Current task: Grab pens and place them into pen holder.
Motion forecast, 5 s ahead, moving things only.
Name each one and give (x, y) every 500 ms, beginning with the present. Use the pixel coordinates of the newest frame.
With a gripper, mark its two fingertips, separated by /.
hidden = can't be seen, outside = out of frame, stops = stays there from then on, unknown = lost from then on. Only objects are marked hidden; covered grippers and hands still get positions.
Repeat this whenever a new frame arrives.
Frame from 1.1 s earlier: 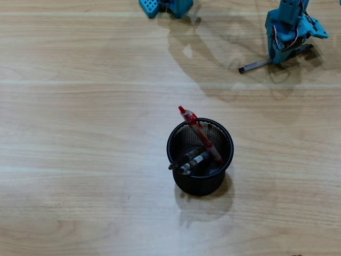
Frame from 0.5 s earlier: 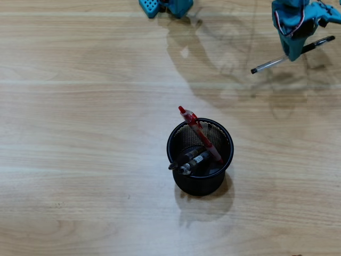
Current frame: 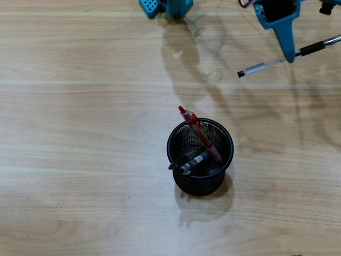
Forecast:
clear pen with black cap: (293, 55) (279, 47) (249, 72) (221, 97) (200, 131) (196, 139) stops
blue robot gripper: (291, 62)/(290, 58) (273, 54)/(281, 52) (241, 84)/(253, 83) (212, 112)/(225, 110) (202, 117)/(220, 114) (203, 91)/(212, 92) (183, 67)/(186, 67) (177, 64)/(178, 62) (176, 62)/(176, 60) stops

